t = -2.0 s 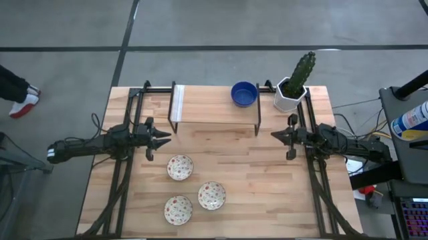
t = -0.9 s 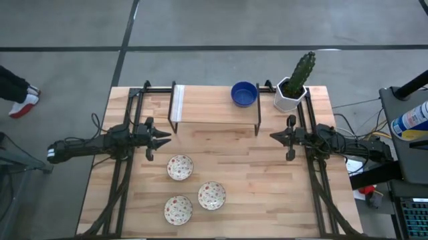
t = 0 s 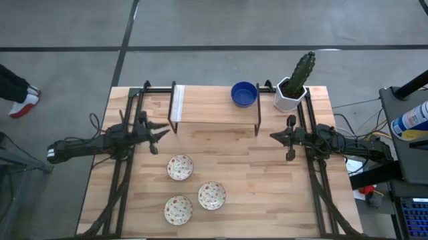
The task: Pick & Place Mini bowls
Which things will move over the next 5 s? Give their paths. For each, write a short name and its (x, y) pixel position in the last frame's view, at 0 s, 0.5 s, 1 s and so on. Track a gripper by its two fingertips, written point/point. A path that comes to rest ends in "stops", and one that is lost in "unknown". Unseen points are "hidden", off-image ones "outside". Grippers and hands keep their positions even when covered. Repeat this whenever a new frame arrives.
robot's left gripper: (168, 125)/(169, 130) (168, 134)/(167, 136) (167, 127)/(166, 129) (178, 136)/(178, 140) (185, 152)/(187, 156) (188, 169)/(189, 173) (187, 176)/(189, 180) (187, 178)/(188, 182) (186, 177)/(187, 180) (186, 176)/(186, 176) (188, 172)/(188, 173)

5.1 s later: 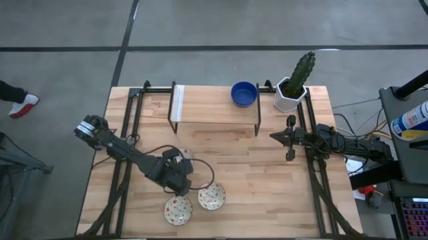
white floral mini bowl: (182, 161) (189, 145) (196, 123) (197, 104) (196, 99) stops
robot's left gripper: (187, 171)/(187, 171) (193, 157)/(193, 157) (199, 135)/(199, 135) (198, 112)/(199, 113) (198, 104)/(198, 104) (200, 108)/(200, 108) (200, 108)/(200, 108) (200, 106)/(201, 110) (203, 111)/(204, 115) (215, 141)/(215, 146) (222, 172)/(221, 178)

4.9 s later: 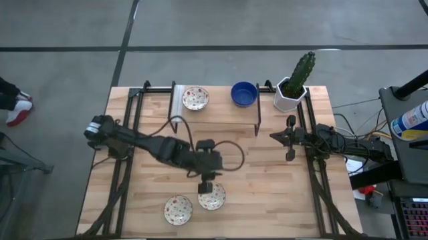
white floral mini bowl: (212, 195) (212, 195) (212, 195) (212, 195) (212, 195) (212, 195) (213, 194) (213, 193) (214, 192) (213, 189) (211, 186)
robot's left gripper: (223, 167)/(223, 173) (217, 186)/(216, 191) (212, 200)/(211, 205) (209, 207)/(208, 213) (208, 207)/(208, 213) (207, 203)/(207, 208) (209, 202)/(208, 207) (208, 202)/(206, 207) (208, 199)/(207, 204) (208, 198)/(208, 201) (209, 198)/(209, 199)

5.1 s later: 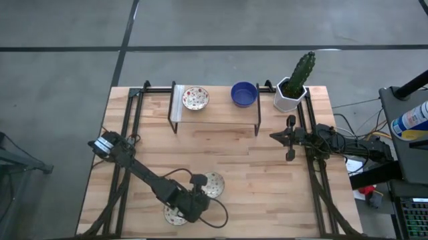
white floral mini bowl: (211, 185) (206, 179) (199, 167) (195, 147) (197, 117) (192, 90) (193, 92) hidden hidden hidden hidden
robot's left gripper: (209, 198)/(209, 198) (206, 192)/(206, 192) (200, 181)/(200, 181) (196, 162)/(196, 162) (200, 128)/(200, 128) (197, 100)/(197, 100) (197, 98)/(197, 98) (199, 102)/(199, 102) (201, 105)/(201, 105) (200, 102)/(201, 105) (202, 99)/(203, 102)

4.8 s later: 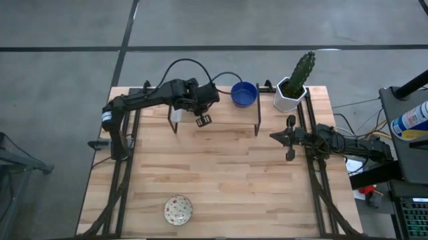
robot's left gripper: (202, 101)/(203, 104) (199, 98)/(201, 101) (201, 100)/(202, 103) (200, 97)/(201, 100) (200, 117)/(201, 120) (200, 161)/(200, 165) (195, 207)/(195, 212) (189, 221)/(189, 225) (184, 224)/(185, 228) stops

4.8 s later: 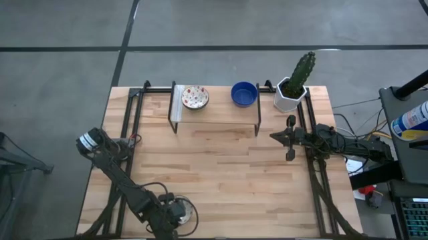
white floral mini bowl: (178, 210) (178, 210) (178, 210) (178, 210) (179, 207) (179, 205) (179, 205) (179, 207) (178, 207) (176, 199) (176, 192)
robot's left gripper: (182, 224)/(182, 227) (183, 225)/(183, 228) (189, 223)/(190, 227) (187, 219)/(189, 225) (191, 211)/(193, 218) (192, 210)/(194, 216) (185, 210)/(188, 216) (185, 216)/(187, 222) (183, 218)/(184, 225) (178, 210)/(179, 217) (180, 205)/(180, 210)

